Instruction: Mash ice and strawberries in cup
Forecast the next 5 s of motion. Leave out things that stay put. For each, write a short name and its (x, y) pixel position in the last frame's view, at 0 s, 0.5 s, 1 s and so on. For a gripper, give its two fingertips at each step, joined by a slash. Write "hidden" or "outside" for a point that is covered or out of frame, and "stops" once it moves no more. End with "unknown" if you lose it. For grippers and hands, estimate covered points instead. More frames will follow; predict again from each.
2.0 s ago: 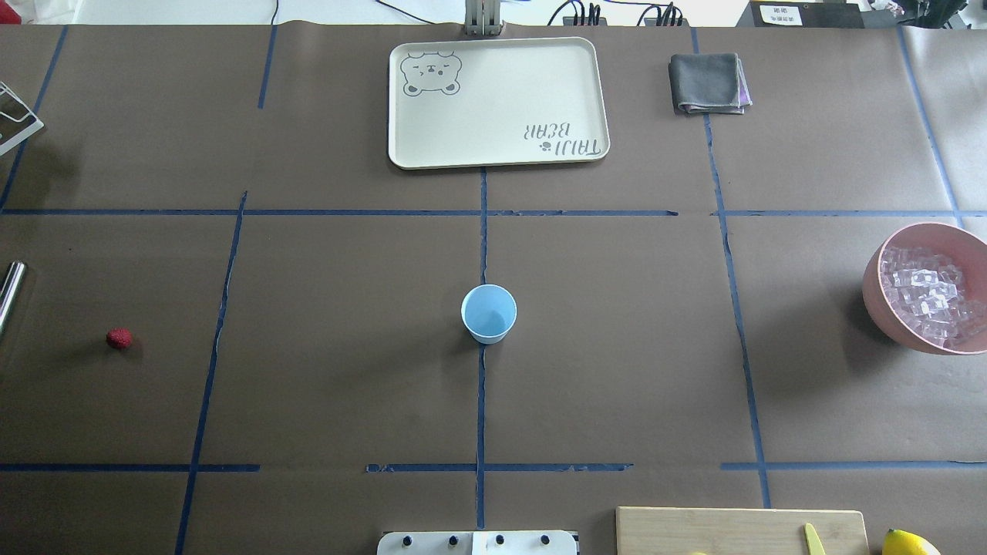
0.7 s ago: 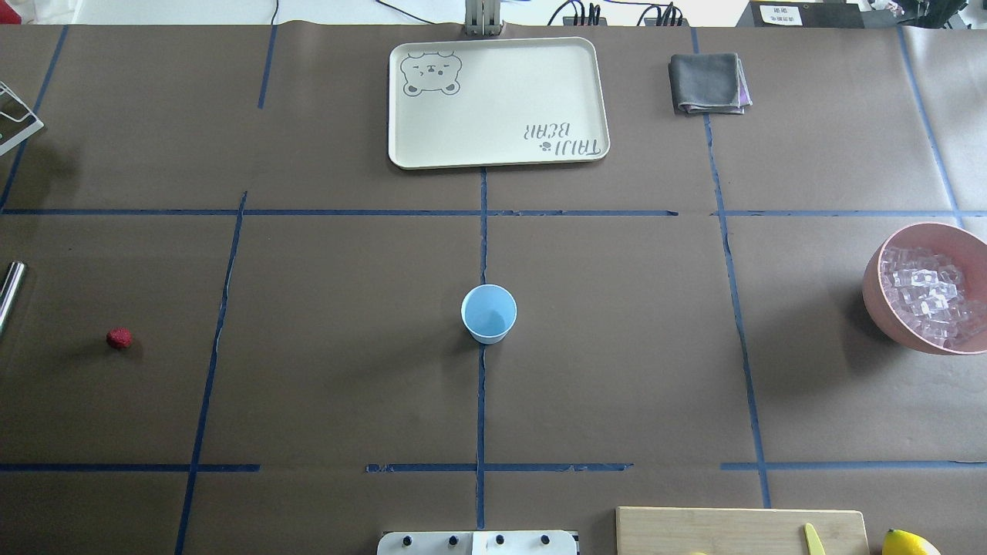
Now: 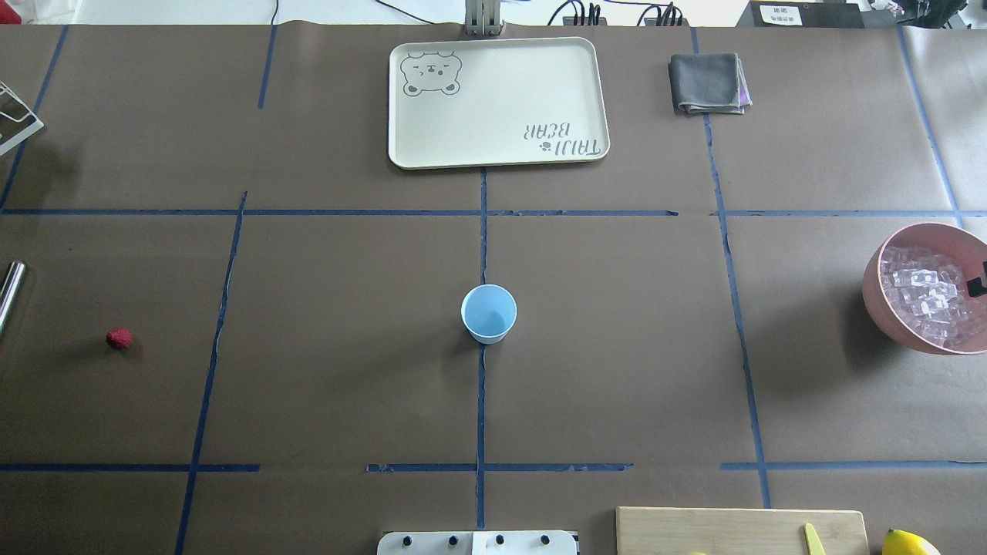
clear ice cube: (924, 305) (924, 305) (924, 305) (924, 305) (924, 305) (923, 305) (911, 301) (826, 270) (693, 266) (534, 300) (478, 314)
robot's right gripper: (967, 293)/outside (926, 298)/(985, 315) (912, 299)/(970, 317) (902, 295)/(958, 312) (901, 297)/(952, 313) (908, 302)/(938, 311) (908, 296)/(922, 301) (855, 259)/(869, 265) (681, 260)/(694, 267) (505, 297)/(518, 305) (468, 306)/(481, 314)

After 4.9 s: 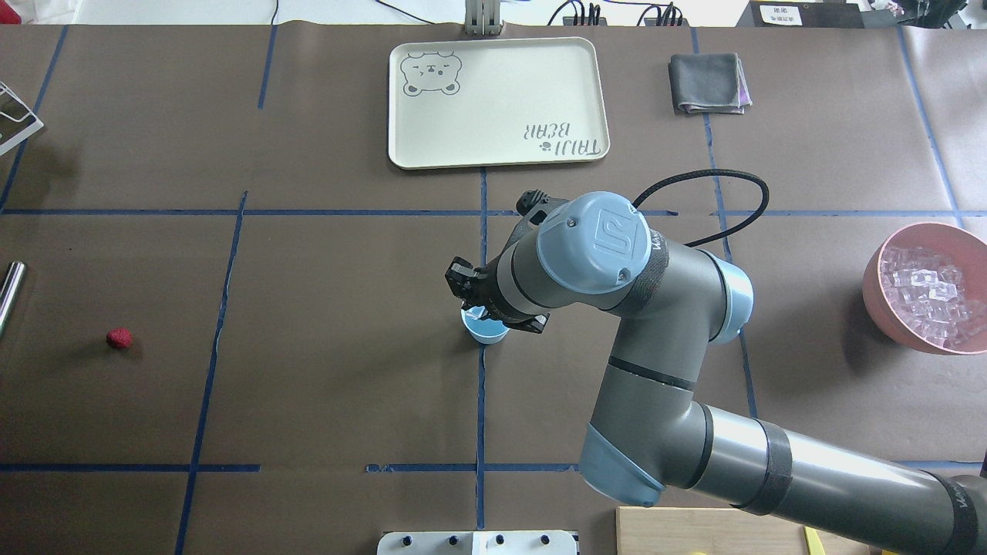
robot's right gripper: (468, 305)/(481, 313) (473, 307)/(486, 315) (476, 291)/(522, 318) (594, 268)/(653, 289) (758, 266)/(820, 264) (879, 267)/(934, 249) (901, 276)/(950, 255) (901, 281)/(946, 261) (901, 284)/(944, 266) (902, 285)/(932, 272) (902, 282)/(916, 276)

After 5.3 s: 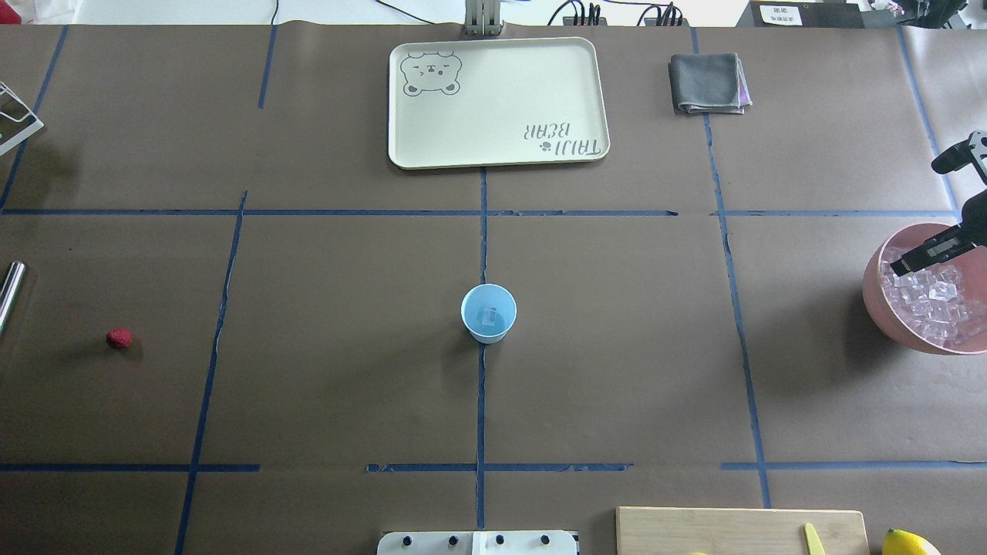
clear ice cube: (898, 271) (877, 253) (739, 249) (582, 276) (493, 297) (482, 304) (488, 311) (495, 318) stops
robot's right gripper: (891, 269)/(906, 262) (841, 246)/(857, 242) (683, 244)/(701, 246) (510, 283)/(530, 287) (458, 292)/(479, 297) (469, 298)/(490, 303) (462, 290)/(522, 304) (570, 264)/(628, 277) (741, 267)/(798, 273) (871, 294)/(932, 296) (917, 306)/(979, 307)

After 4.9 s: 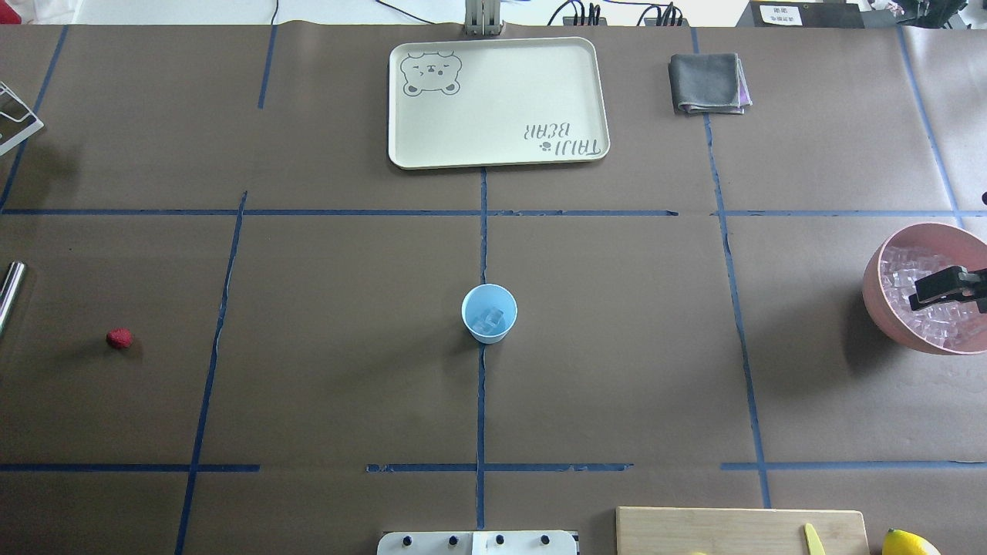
clear ice cube: (939, 296) (939, 296) (939, 296) (939, 294) (930, 283) (828, 261) (654, 270) (507, 289) (477, 305) (484, 311) (487, 321)
robot's right gripper: (912, 306)/(974, 308) (914, 296)/(973, 297) (913, 293)/(965, 295) (925, 296)/(948, 297) (923, 279)/(941, 280) (831, 253)/(848, 258) (611, 274)/(628, 285) (467, 286)/(483, 298) (468, 298)/(484, 309) (478, 303)/(495, 314) (480, 280)/(529, 315)

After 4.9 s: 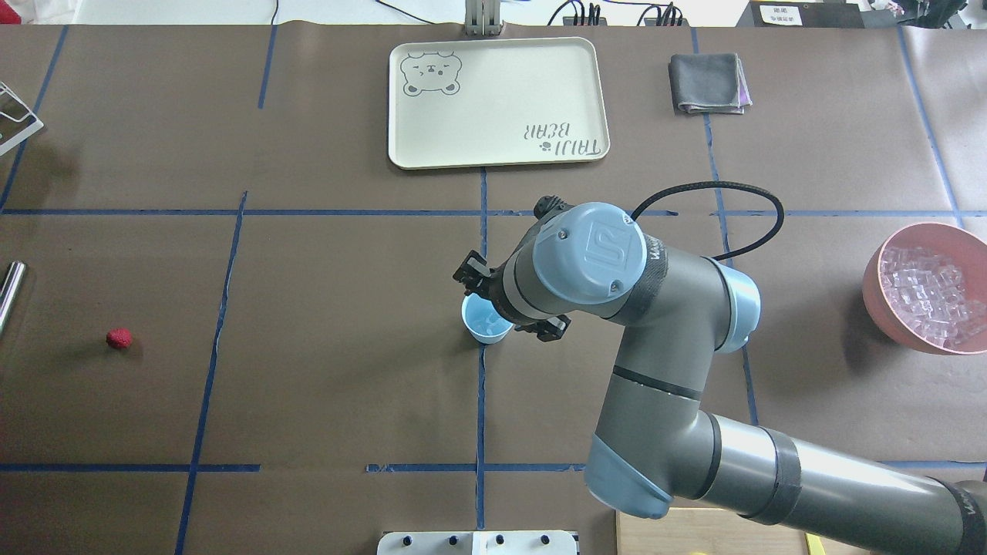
red strawberry: (120, 338) (120, 338) (120, 338) (120, 338) (121, 338) (122, 339) (195, 331) (301, 319) (408, 307) (457, 304) (471, 306)
robot's left gripper: outside outside (38, 322)/(96, 321) (83, 330)/(139, 329) (93, 333)/(149, 333) (103, 336)/(148, 336) (134, 332)/(153, 332) (267, 301)/(285, 295) (417, 297)/(436, 288) (472, 297)/(491, 288) (478, 294)/(502, 283)
robot's right gripper: (474, 291)/(515, 320) (563, 245)/(621, 278) (672, 225)/(737, 249) (694, 226)/(760, 247) (696, 226)/(761, 247) (696, 226)/(762, 247) (695, 226)/(761, 247) (698, 222)/(764, 243) (707, 224)/(773, 247) stops

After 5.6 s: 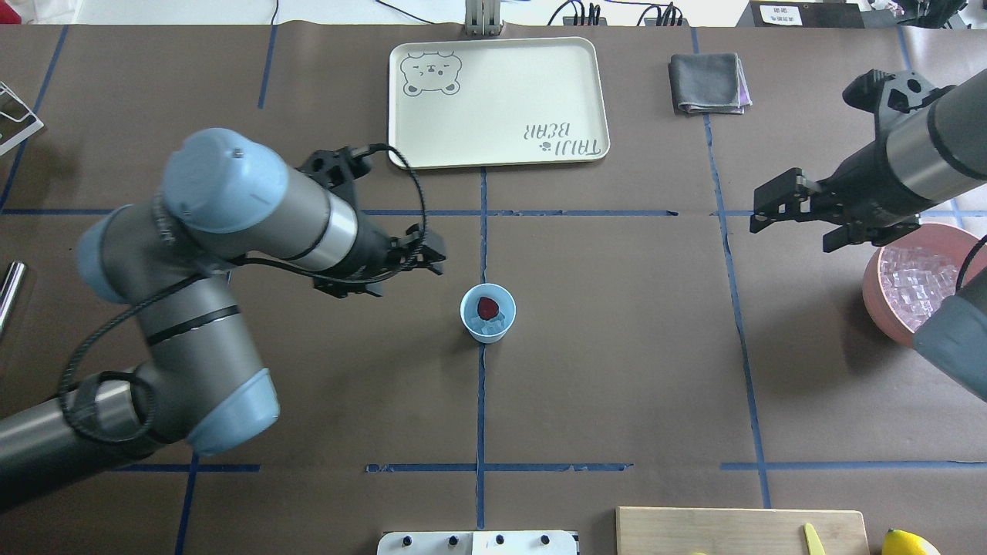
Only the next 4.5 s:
robot's left gripper: (352, 290)/(407, 272) (139, 302)/(195, 303) outside/(41, 310) outside outside/(26, 311) outside/(28, 311) outside/(30, 310) outside/(32, 311) outside/(35, 312) (12, 311)/(29, 311)
robot's right gripper: (770, 226)/(837, 242) (880, 216)/(945, 223) (959, 211)/outside outside stops

